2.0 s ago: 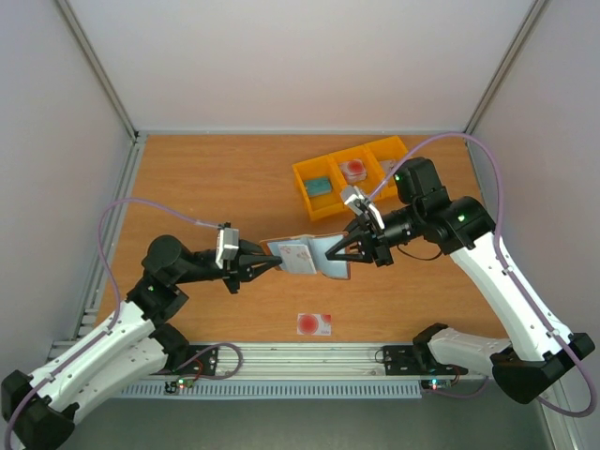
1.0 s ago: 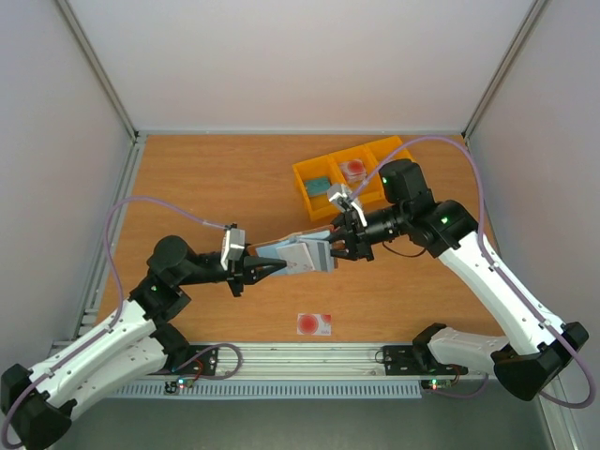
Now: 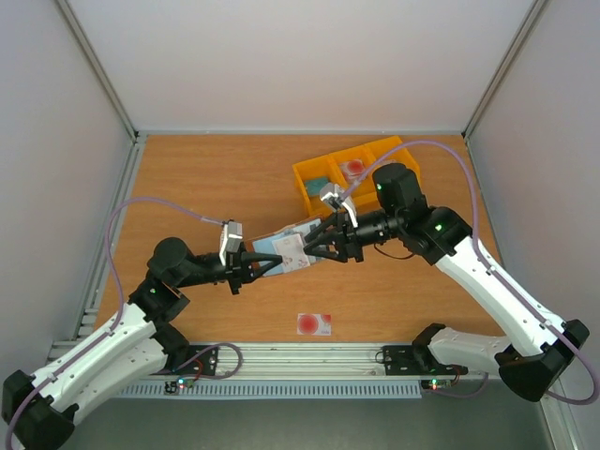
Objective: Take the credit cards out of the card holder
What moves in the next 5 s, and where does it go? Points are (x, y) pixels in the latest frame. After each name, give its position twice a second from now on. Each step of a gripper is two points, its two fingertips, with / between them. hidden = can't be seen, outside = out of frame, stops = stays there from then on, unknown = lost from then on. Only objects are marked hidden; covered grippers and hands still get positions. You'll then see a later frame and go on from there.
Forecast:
brown card holder with clear sleeves: (288, 247) (289, 249) (291, 249) (275, 233) (250, 267) (238, 276) stops
white floral credit card: (291, 253) (294, 253) (302, 251) (329, 238) (329, 240) (319, 253) (304, 268) (288, 282) (268, 249) (241, 207) (227, 193)
white floral card with grey stripe: (309, 242) (311, 244) (313, 245) (291, 226) (261, 261) (250, 266) stops
robot's left gripper: (280, 256)/(280, 256) (281, 257)/(281, 258) (281, 256)/(281, 257) (266, 238)/(266, 239) (246, 270)/(246, 270) (194, 284)/(220, 262) (252, 248)/(256, 275) (267, 280)/(265, 296) (273, 265)/(273, 265) (227, 204)/(227, 204) (222, 198)/(222, 198)
robot's right gripper: (306, 253)/(305, 240) (303, 253)/(302, 251) (313, 246)/(313, 246) (339, 236)/(339, 236) (339, 237)/(339, 237) (326, 249)/(326, 249) (292, 280)/(292, 280) (279, 287)/(279, 287) (289, 276)/(284, 259) (264, 209)/(257, 196) (238, 201)/(228, 193)

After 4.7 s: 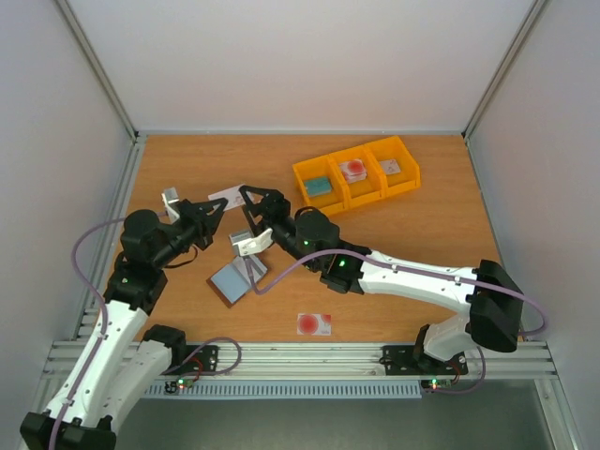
white floral credit card: (229, 198) (225, 189) (224, 187) (240, 180) (346, 146) hidden (389, 163) hidden (389, 167) stops
robot's left gripper: (224, 200)/(224, 200) (219, 194)/(219, 194) (214, 189)/(214, 189) (216, 192)/(216, 191) (212, 239)/(212, 211) (196, 256)/(204, 228) (189, 256)/(199, 229) (189, 258)/(199, 230) (190, 258)/(200, 230) (194, 270)/(205, 241) (202, 288)/(216, 261)
robot's right gripper: (245, 205)/(235, 196) (236, 204)/(224, 196) (233, 203)/(224, 198) (220, 190)/(220, 190) (349, 142)/(349, 142) (394, 143)/(394, 143) (391, 146)/(391, 146) (383, 160)/(383, 160) (386, 170)/(380, 153) (398, 146)/(394, 122) (300, 149)/(312, 124)

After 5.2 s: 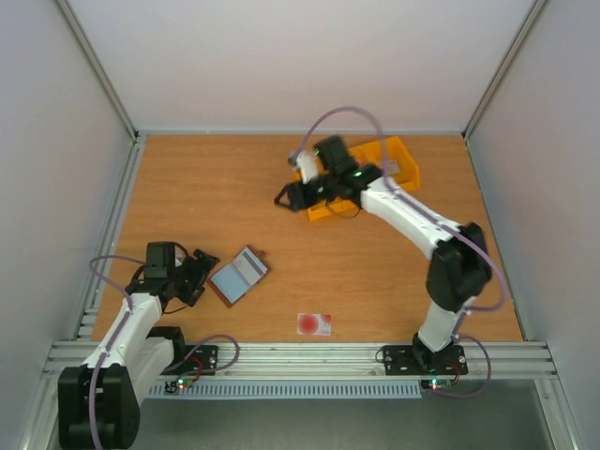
brown card holder with clear sleeves: (238, 276) (242, 275) (243, 272) (255, 234) (259, 225) (260, 218) (262, 219) (262, 220) (265, 221) (268, 225) (267, 226)
white floral card with grey stripe: (250, 266) (253, 266) (255, 265) (266, 228) (273, 219) (275, 213) (278, 213) (278, 215) (280, 216) (283, 222) (282, 225)
robot's left gripper: (204, 287)/(219, 260) (211, 282)/(227, 259) (220, 277)/(236, 254) (225, 262)/(237, 242) (247, 219)/(251, 225) (250, 220)/(251, 223) (251, 224)/(251, 224) (252, 223)/(252, 223) (252, 223)/(252, 224) (257, 231)/(257, 232) (256, 230)/(257, 230)
robot's right gripper: (275, 206)/(284, 193) (265, 272)/(275, 266) (256, 267)/(258, 266) (270, 237)/(271, 237) (284, 227)/(284, 227) (288, 217)/(288, 217) (301, 215)/(300, 205) (303, 229)/(302, 208) (292, 223)/(292, 219) (297, 229)/(295, 221) (299, 240)/(297, 222)

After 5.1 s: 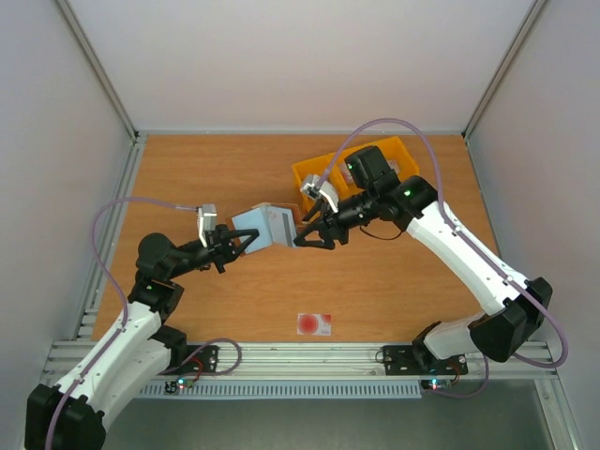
brown card holder with clear sleeves: (267, 227) (267, 226) (268, 225) (271, 230) (269, 227) (272, 218) (275, 230) (270, 227) (270, 229) (275, 235) (277, 237)
white floral card with grey stripe: (282, 226) (284, 224) (284, 222) (283, 229) (260, 231) (263, 222) (264, 235) (259, 232) (260, 235) (263, 241) (268, 243)
robot's left gripper: (256, 229)/(256, 230) (256, 229)/(256, 230) (256, 229)/(256, 230) (259, 232)/(259, 232) (258, 229)/(259, 230) (257, 226)/(263, 245) (260, 236)/(260, 237) (256, 230)/(256, 230) (260, 239)/(261, 240) (261, 244)/(261, 244) (262, 244)/(262, 246)
robot's right gripper: (297, 245)/(295, 226) (298, 239)/(297, 232) (301, 234)/(302, 229) (285, 236)/(285, 225) (273, 236)/(274, 232) (284, 224)/(284, 224) (286, 238)/(286, 238) (318, 212)/(321, 200) (277, 244)/(278, 232) (275, 240)/(274, 237) (277, 239)/(277, 239)

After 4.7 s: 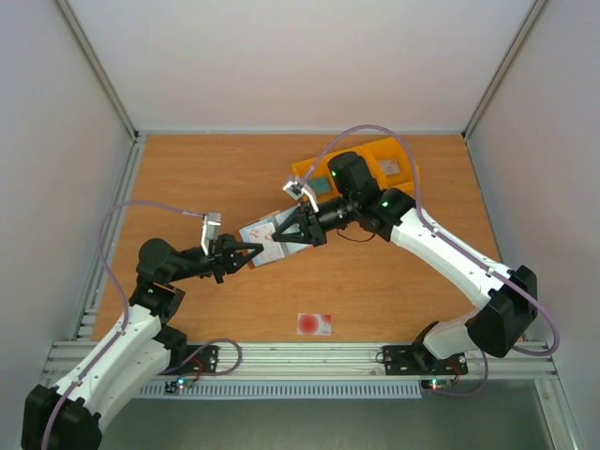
brown card holder with clear sleeves: (276, 236) (279, 238) (280, 238) (279, 237) (278, 234) (271, 228) (261, 224) stops
white floral card with grey stripe: (263, 243) (272, 242) (277, 241) (279, 238) (293, 232) (331, 195) (379, 159) (392, 158) (389, 166) stops
robot's left gripper: (261, 244)/(261, 245) (262, 243)/(262, 246) (261, 243)/(261, 243) (261, 241)/(261, 242) (261, 241)/(261, 241) (257, 234)/(257, 234) (247, 232)/(247, 232) stops
robot's right gripper: (273, 240)/(273, 240) (283, 238)/(283, 238) (287, 239)/(286, 235) (289, 239)/(289, 239) (303, 233)/(303, 233) (334, 205)/(334, 205) (392, 151)/(392, 151) (400, 146)/(400, 146) (393, 163)/(393, 163) (384, 160)/(391, 170) (385, 128)/(398, 133)

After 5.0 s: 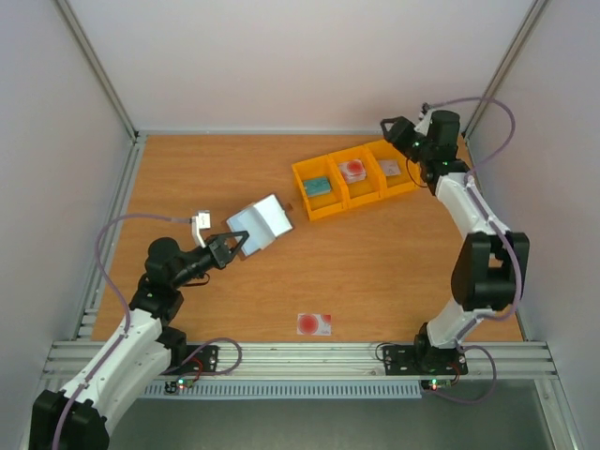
brown card holder with clear sleeves: (260, 225) (272, 244) (280, 247) (281, 247) (285, 251) (300, 269) stops
robot's left gripper: (246, 232)/(246, 232) (257, 247)/(257, 247) (265, 251)/(266, 251) (266, 250)/(266, 250) (252, 247)/(263, 248) (235, 246)/(254, 246) (228, 242)/(251, 241) (170, 203)/(207, 205) (168, 216)/(203, 217) (183, 208)/(216, 211) (190, 205)/(222, 211)
robot's right gripper: (377, 125)/(391, 127) (302, 208)/(307, 196) (301, 253)/(306, 241) (302, 251)/(306, 239) (295, 249)/(295, 248) (312, 270)/(314, 270) (359, 238)/(385, 239) (408, 212)/(447, 207) (406, 218)/(441, 213) (399, 218)/(432, 212) (395, 208)/(427, 199)

